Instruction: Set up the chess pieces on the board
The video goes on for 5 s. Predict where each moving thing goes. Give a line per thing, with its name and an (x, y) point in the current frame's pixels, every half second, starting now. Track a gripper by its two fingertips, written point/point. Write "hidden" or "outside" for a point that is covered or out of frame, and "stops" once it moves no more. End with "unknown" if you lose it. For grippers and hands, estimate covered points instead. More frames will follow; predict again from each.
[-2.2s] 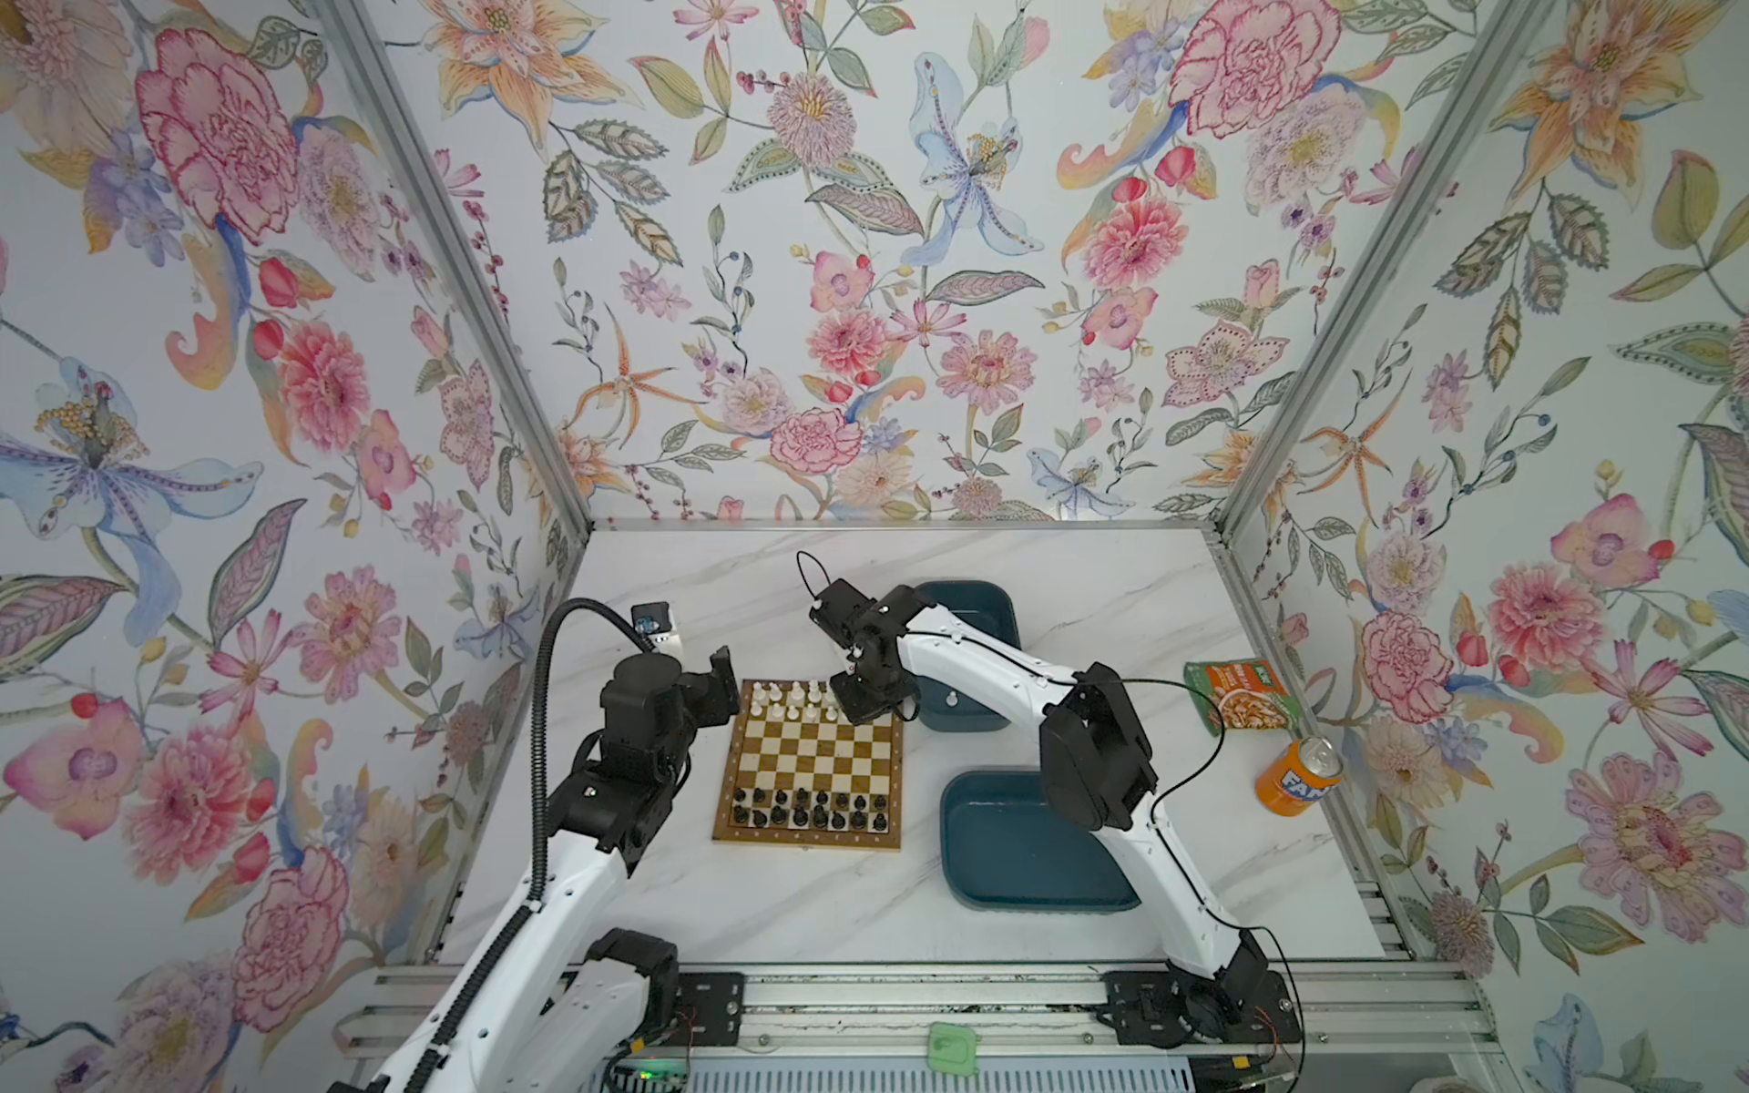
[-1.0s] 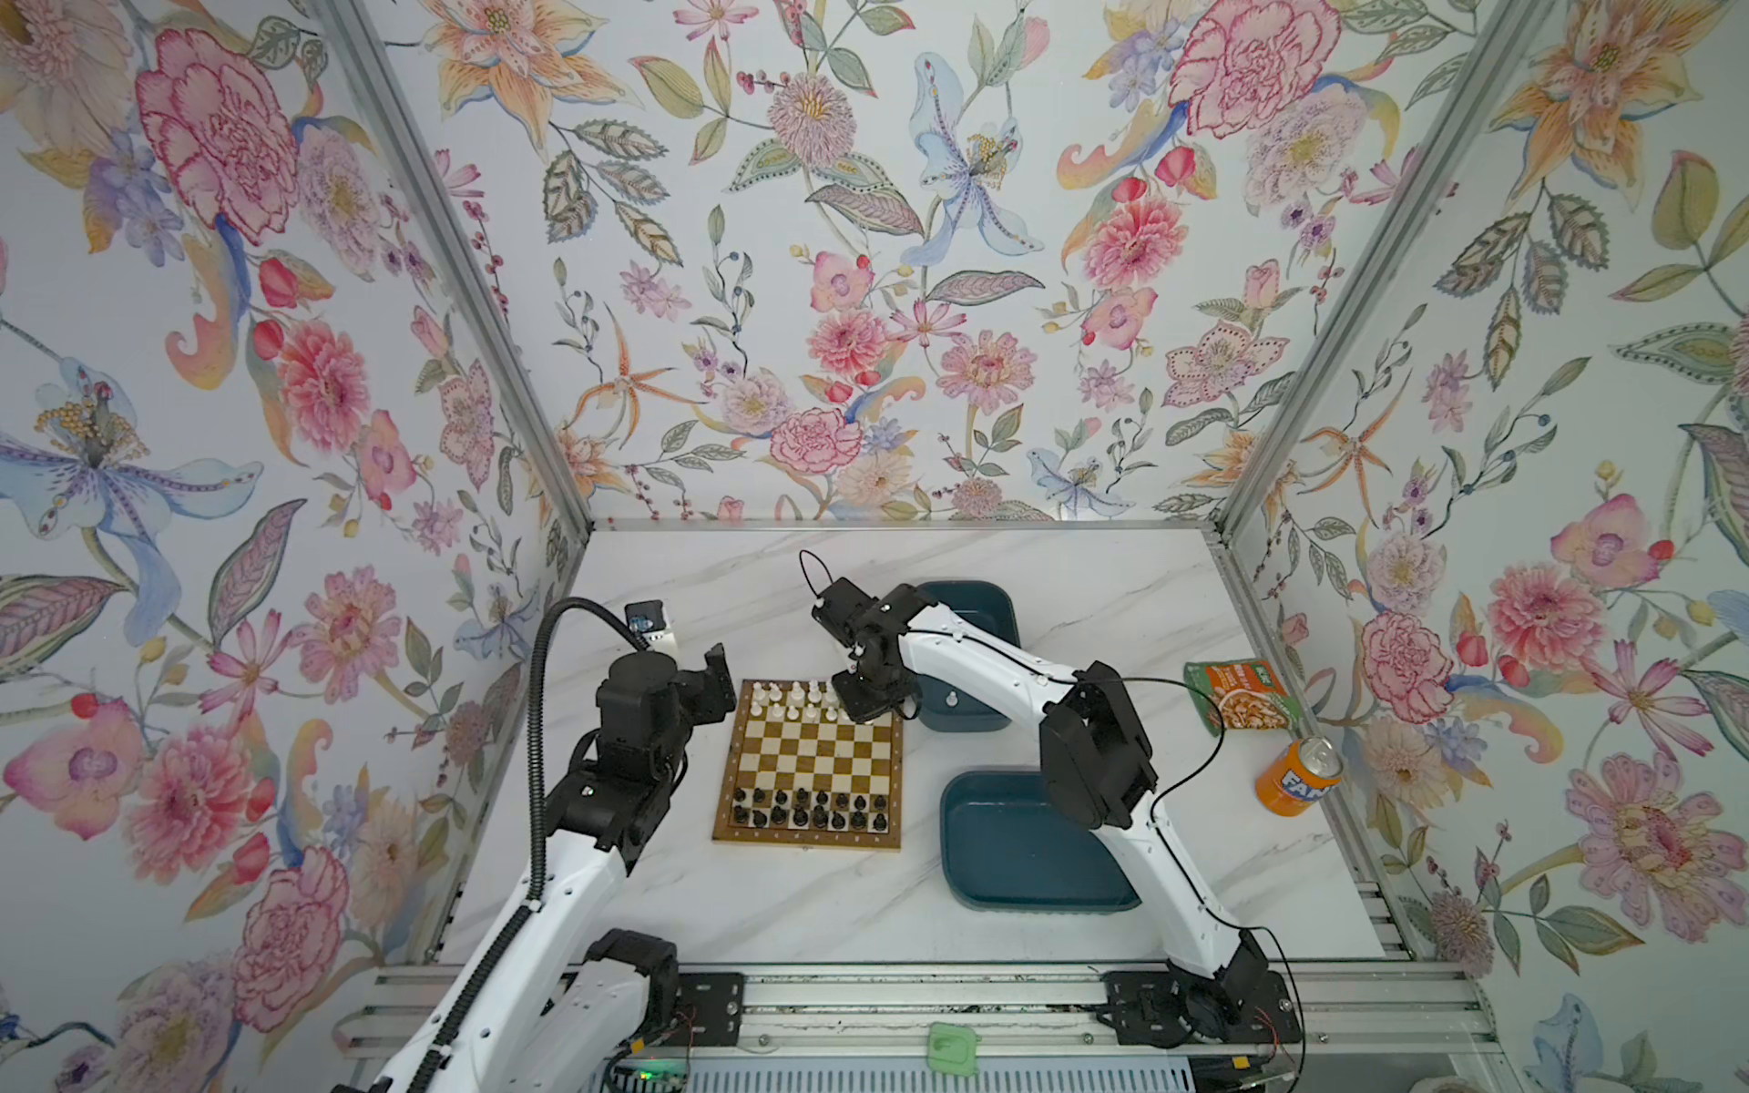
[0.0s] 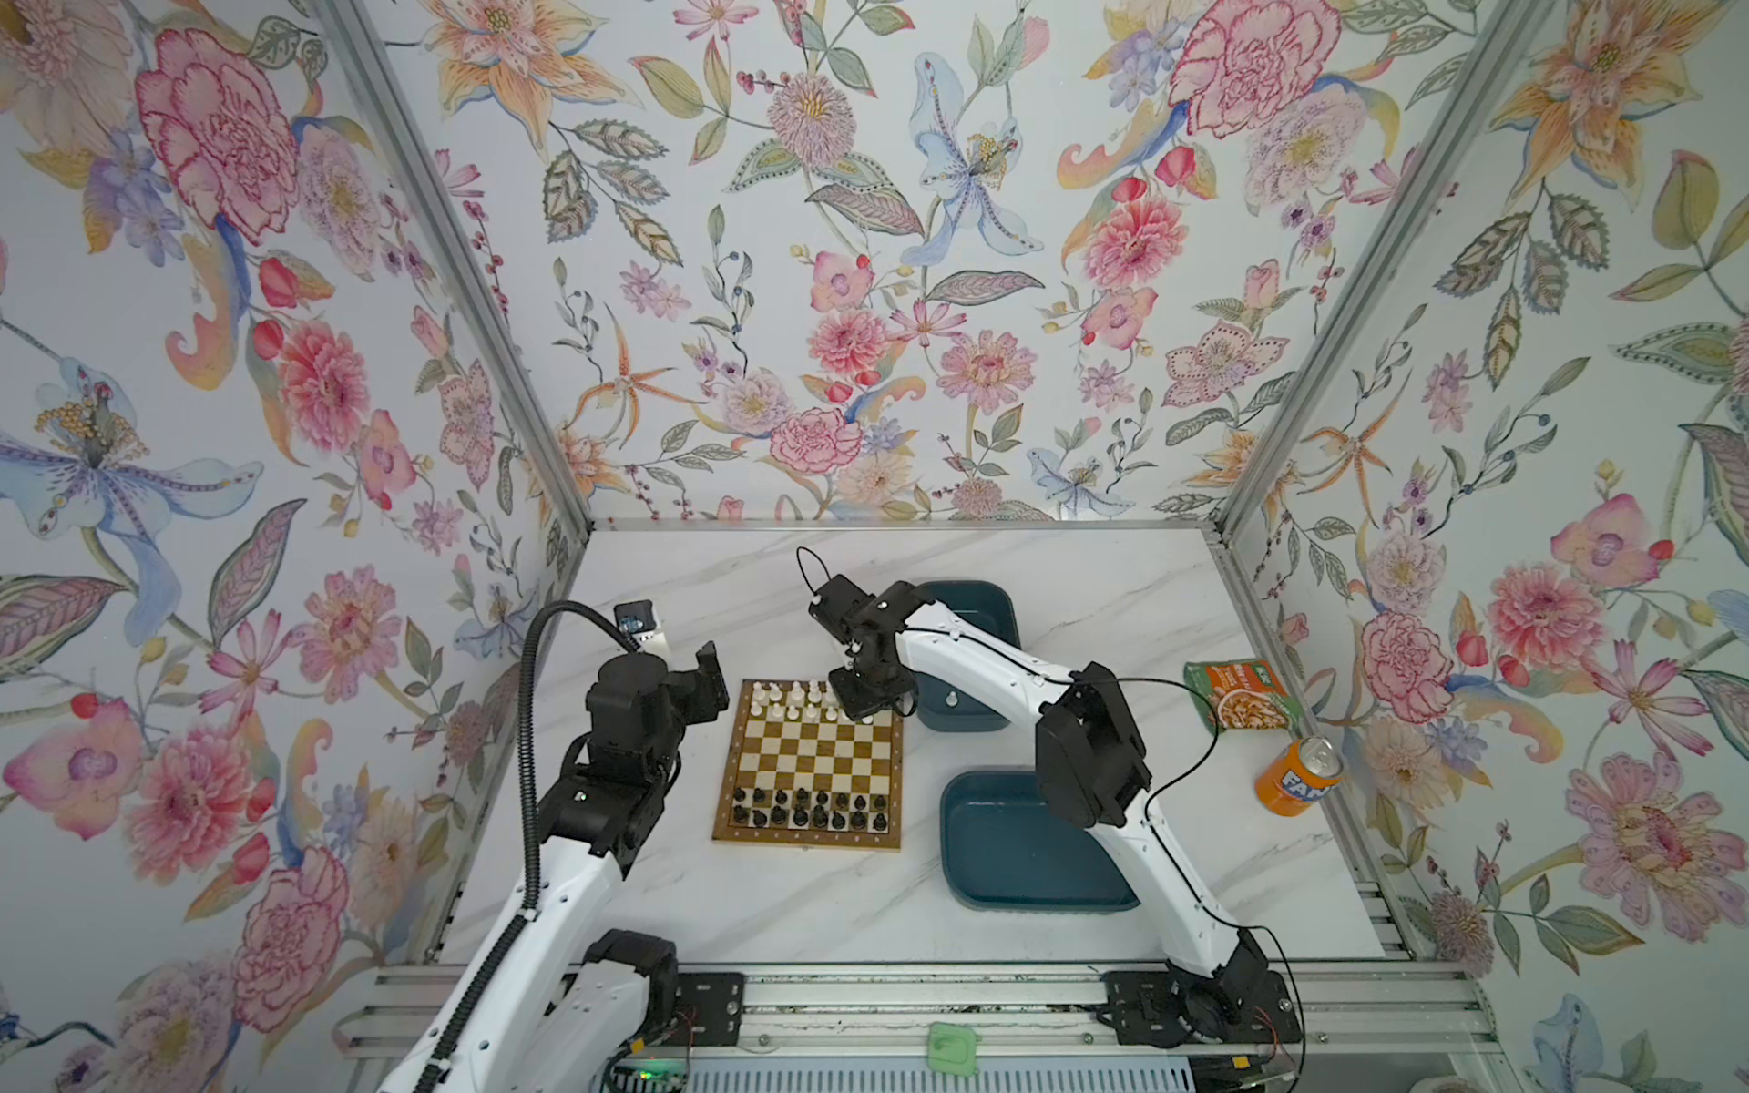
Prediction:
robot's left gripper: (652, 656)/(713, 646) (649, 655)/(710, 646) (651, 655)/(711, 646) (659, 648)/(718, 639) (699, 614)/(761, 608) (775, 542)/(835, 541) (801, 534)/(859, 538) (801, 533)/(858, 539) (797, 539)/(854, 544) (793, 535)/(850, 540) (780, 543)/(838, 548)
robot's right gripper: (861, 710)/(866, 708) (857, 712)/(868, 708) (853, 715)/(871, 708) (855, 667)/(881, 659) (925, 656)/(951, 651) (964, 658)/(982, 656) (951, 687)/(971, 685) (946, 695)/(962, 693) (947, 699)/(960, 698) (946, 690)/(951, 689) (948, 678)/(953, 677)

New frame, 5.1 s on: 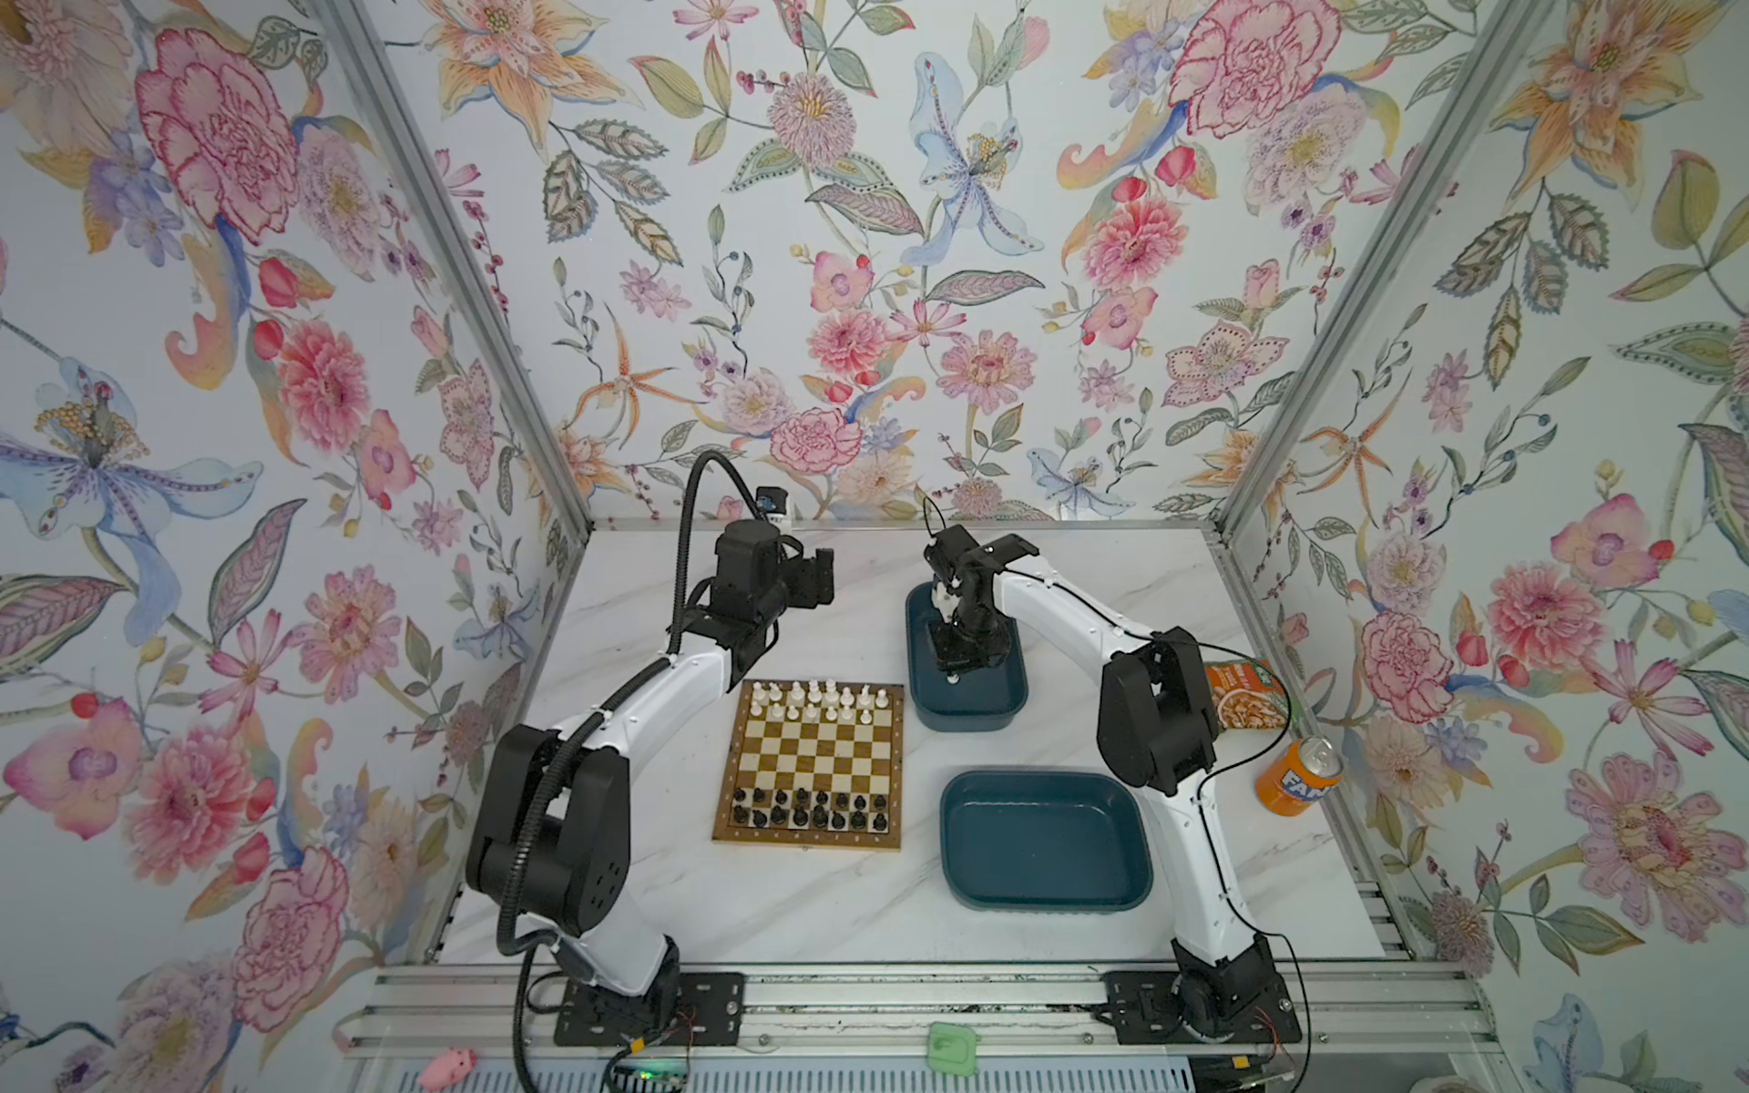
white chess pawn: (954, 675) hidden hidden hidden hidden hidden hidden hidden hidden (883, 716) (883, 716)
robot's left gripper: (773, 549)/(831, 553) (728, 580)/(791, 582) (703, 610)/(767, 610) (690, 618)/(755, 617) (686, 619)/(752, 617) (687, 620)/(752, 618) (683, 620)/(749, 617) (679, 619)/(744, 616) (676, 616)/(742, 613) (631, 613)/(709, 605) (568, 669)/(647, 651)
robot's right gripper: (949, 673)/(953, 672) (917, 671)/(921, 670) (881, 697)/(886, 696) (880, 715)/(886, 713) (882, 712)/(888, 710) (881, 714)/(888, 712) (877, 714)/(885, 711) (873, 716)/(889, 712) (871, 707)/(893, 702) (867, 655)/(933, 637) (1071, 621)/(1147, 622)

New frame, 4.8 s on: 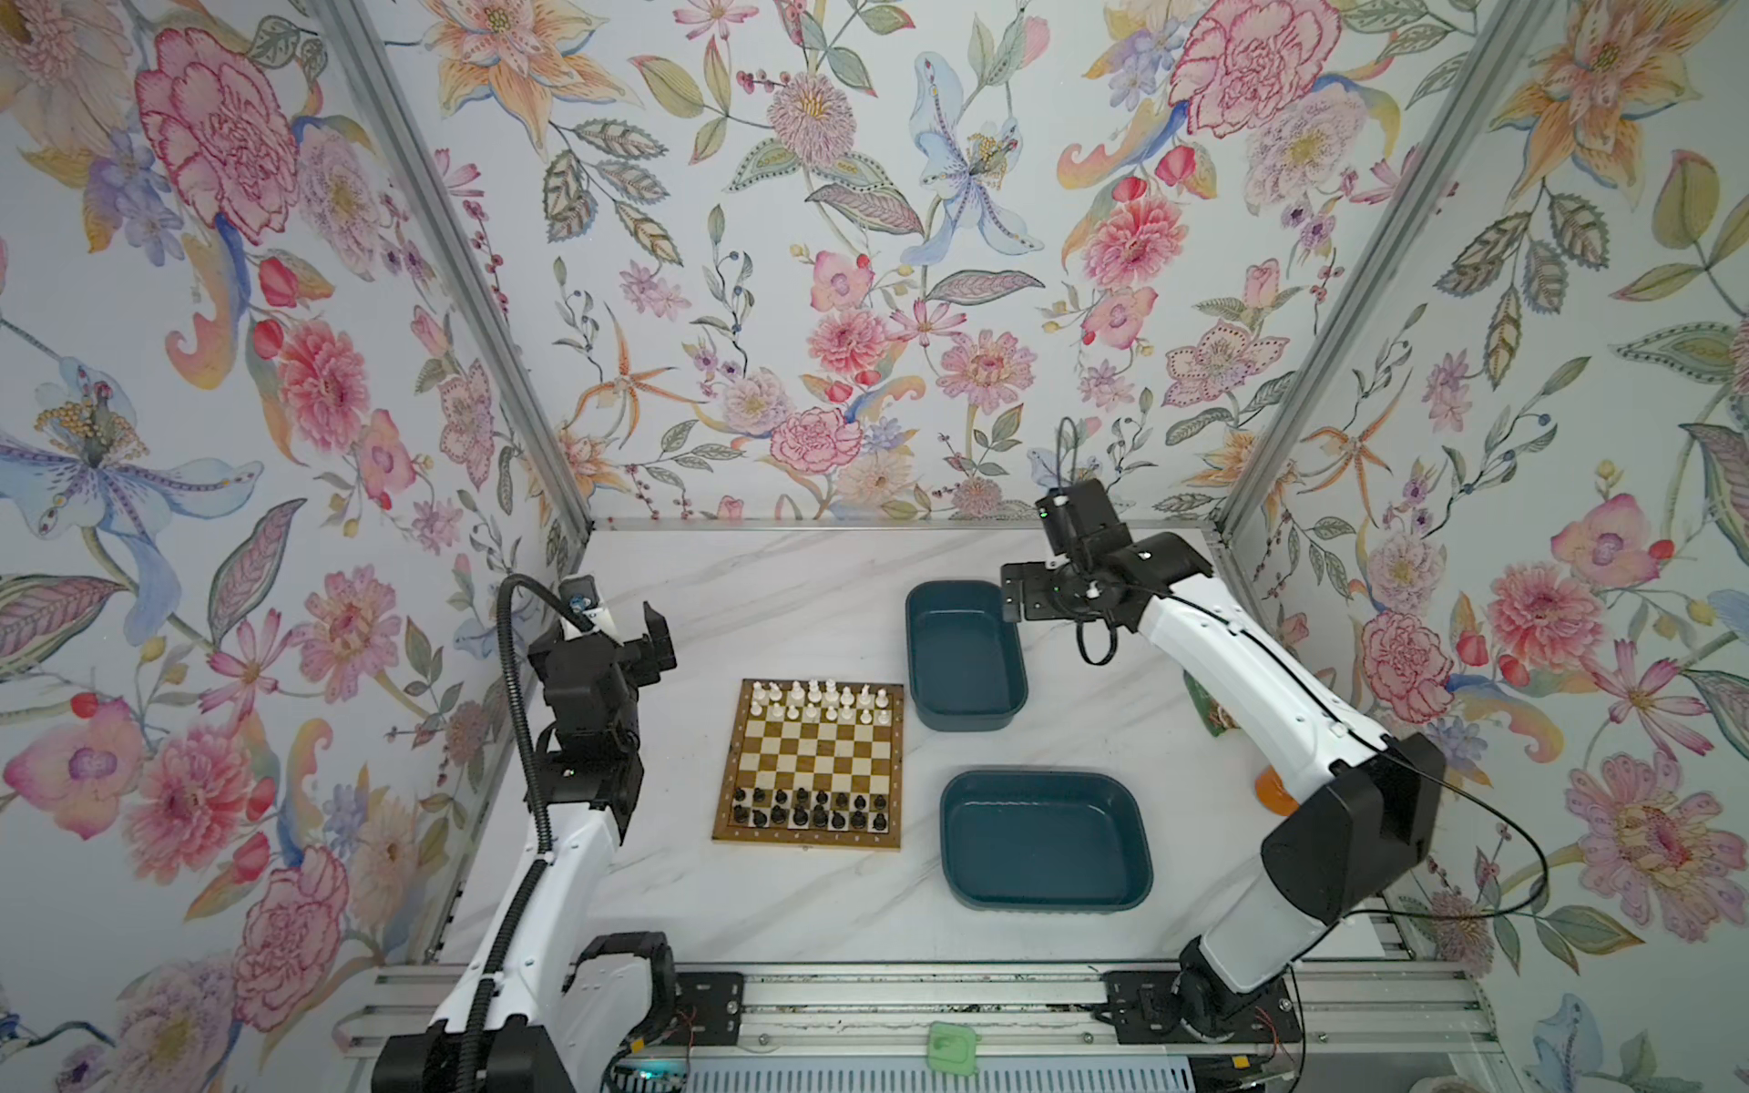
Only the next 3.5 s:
robot's left gripper: (566, 624)/(648, 607) (579, 682)/(656, 668) (602, 689)/(676, 679) (626, 679)/(699, 677) stops
robot's right gripper: (1004, 598)/(1076, 594) (1092, 688)/(1165, 685) (1112, 671)/(1185, 670) stops

